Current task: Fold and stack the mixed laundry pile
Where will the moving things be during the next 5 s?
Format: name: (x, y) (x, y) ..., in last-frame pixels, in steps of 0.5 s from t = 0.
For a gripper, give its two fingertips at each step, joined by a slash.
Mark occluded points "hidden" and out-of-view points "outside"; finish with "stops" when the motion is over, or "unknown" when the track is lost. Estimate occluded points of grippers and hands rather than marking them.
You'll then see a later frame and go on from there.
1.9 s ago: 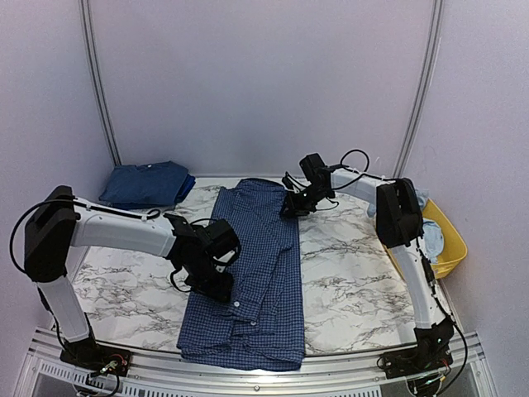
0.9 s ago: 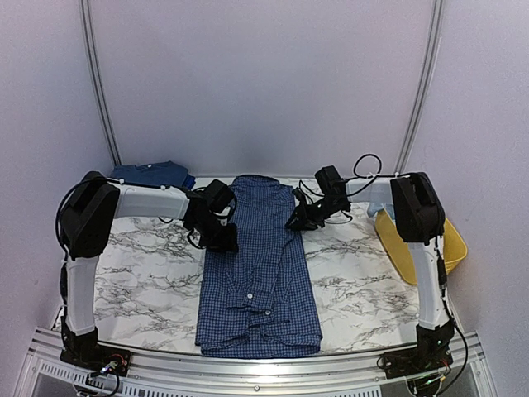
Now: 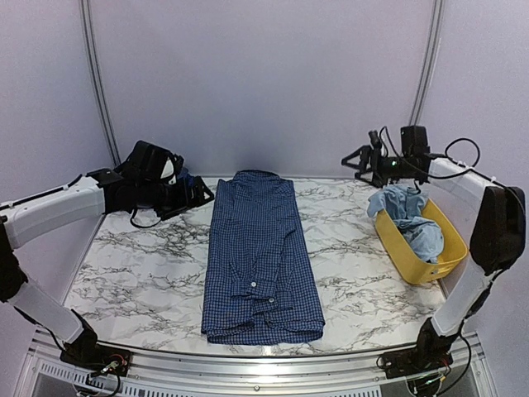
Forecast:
blue checked shirt: (260, 261) (260, 261) (260, 261) (260, 261) (260, 264) (259, 247) (259, 229) (261, 216) stops
robot's left gripper: (188, 210)/(215, 199) (179, 308)/(198, 302) (194, 324)/(208, 318) (210, 328)/(218, 325) (219, 323)/(219, 323) (223, 284)/(223, 284) (228, 226)/(228, 226) (228, 205)/(228, 205) (229, 205)/(230, 205) (203, 202)/(221, 184) (201, 240)/(219, 224)
robot's right gripper: (340, 162)/(353, 175) (328, 283)/(340, 287) (325, 311)/(335, 315) (313, 321)/(317, 322) (308, 322)/(308, 322) (299, 279)/(299, 279) (297, 224)/(297, 224) (293, 203)/(293, 203) (292, 204)/(295, 207) (319, 180)/(328, 193) (305, 216)/(314, 224)

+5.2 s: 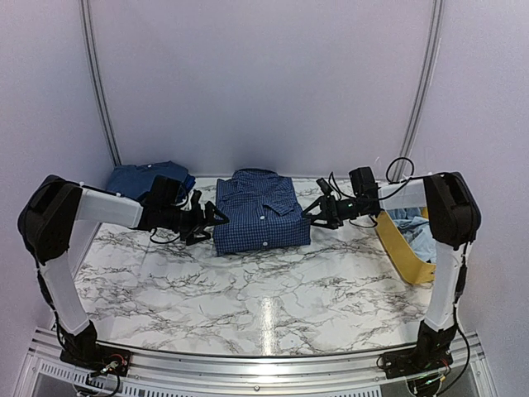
blue checked shirt: (260, 214) (260, 214) (260, 215) (261, 220) (262, 233) (262, 233) (260, 231) (257, 227) stops
robot's left gripper: (210, 236)/(227, 221) (220, 236)/(235, 222) (224, 241)/(229, 237) (225, 253)/(225, 253) (204, 266)/(218, 257) (200, 231)/(216, 221) (201, 233)/(217, 222) (203, 232)/(220, 221) (213, 206)/(231, 198) (240, 191)/(250, 191) (253, 202)/(259, 205)
robot's right gripper: (302, 216)/(309, 223) (296, 217)/(300, 223) (298, 232)/(300, 234) (300, 249)/(300, 250) (303, 261)/(312, 266) (296, 234)/(301, 237) (285, 245)/(288, 247) (268, 214)/(271, 216) (264, 212)/(271, 217) (278, 211)/(282, 215) (267, 214)/(269, 217)

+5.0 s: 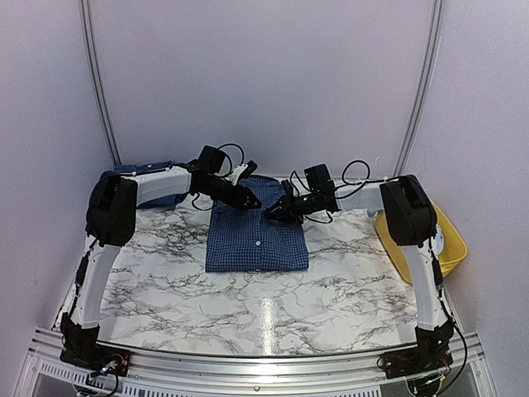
robot's left gripper: (254, 204)/(260, 206) (259, 211)/(259, 211) (252, 196)/(257, 199) (245, 204)/(253, 209) (249, 214)/(249, 214) (248, 209)/(248, 209) (233, 190)/(243, 195) (211, 178)/(230, 172) (236, 233)/(253, 220) (220, 219)/(238, 206) (250, 253)/(269, 239)
robot's right gripper: (267, 214)/(269, 216) (264, 219)/(266, 221) (262, 216)/(264, 219) (262, 217)/(264, 219) (262, 217)/(264, 219) (262, 220)/(264, 222) (263, 209)/(267, 213) (267, 186)/(273, 193) (259, 235)/(263, 242) (266, 211)/(270, 219) (271, 240)/(276, 248)

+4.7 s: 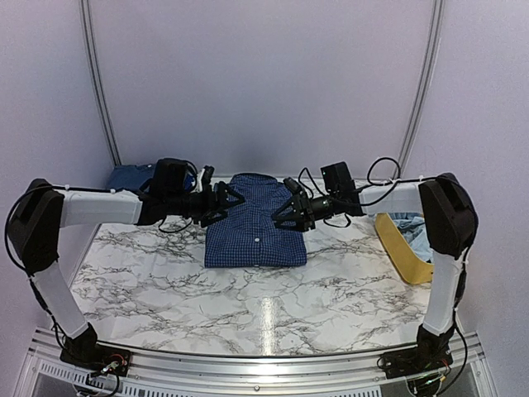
blue checked shirt: (255, 223) (254, 224) (256, 230) (256, 230) (258, 241) (260, 254) (260, 257) (259, 257) (259, 257) (259, 257) (264, 269)
robot's left gripper: (228, 216)/(244, 201) (243, 260)/(259, 244) (238, 244)/(257, 229) (245, 226)/(263, 212) (245, 241)/(263, 228) (214, 235)/(235, 224) (228, 249)/(245, 243) (218, 231)/(241, 248) (235, 293)/(241, 321) (243, 302)/(243, 307) (244, 298)/(244, 298)
robot's right gripper: (273, 218)/(276, 225) (270, 248)/(274, 255) (273, 239)/(278, 246) (266, 223)/(270, 230) (266, 232)/(271, 237) (275, 237)/(281, 240) (277, 266)/(282, 269) (269, 229)/(274, 232) (254, 248)/(256, 249) (254, 256)/(255, 256) (254, 261)/(258, 262)

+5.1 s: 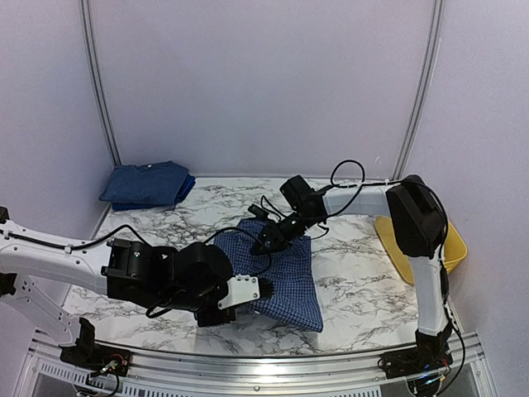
blue checked shirt: (266, 275) (259, 288) (259, 298) (260, 290) (260, 282) (260, 281) (260, 281) (260, 281) (262, 266) (264, 263) (264, 269)
robot's left gripper: (243, 303)/(243, 303) (239, 265)/(239, 265) (242, 277)/(242, 277) (247, 258)/(247, 259) (234, 233)/(248, 246) (206, 248)/(224, 251) (222, 251)/(226, 250) (224, 247)/(227, 247) (228, 233)/(228, 233) (238, 238)/(238, 238) (229, 250)/(229, 250)
robot's right gripper: (252, 254)/(255, 255) (251, 314)/(253, 314) (246, 260)/(252, 259) (298, 220)/(305, 226) (304, 232)/(313, 238) (298, 244)/(309, 246) (304, 254)/(306, 254) (304, 256)/(311, 256) (313, 247)/(313, 247) stops

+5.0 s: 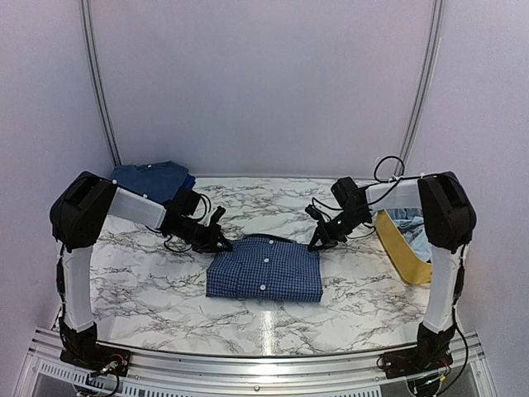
blue checked shirt: (264, 269) (262, 266) (248, 254) (248, 254) (248, 255) (250, 256) stops
robot's left gripper: (230, 249)/(230, 249) (224, 245)/(224, 245) (200, 219)/(223, 215) (199, 197)/(221, 188) (228, 265)/(247, 252) (227, 254)/(244, 240) (231, 245)/(248, 232) (231, 223)/(246, 208) (223, 232)/(239, 218) (242, 210)/(266, 225) (289, 271)/(295, 289)
robot's right gripper: (311, 248)/(311, 248) (305, 239)/(305, 239) (302, 210)/(318, 210) (279, 194)/(292, 199) (253, 255)/(265, 267) (273, 252)/(283, 263) (262, 236)/(270, 248) (271, 219)/(278, 232) (273, 223)/(279, 235) (295, 204)/(304, 214) (315, 248)/(327, 261)

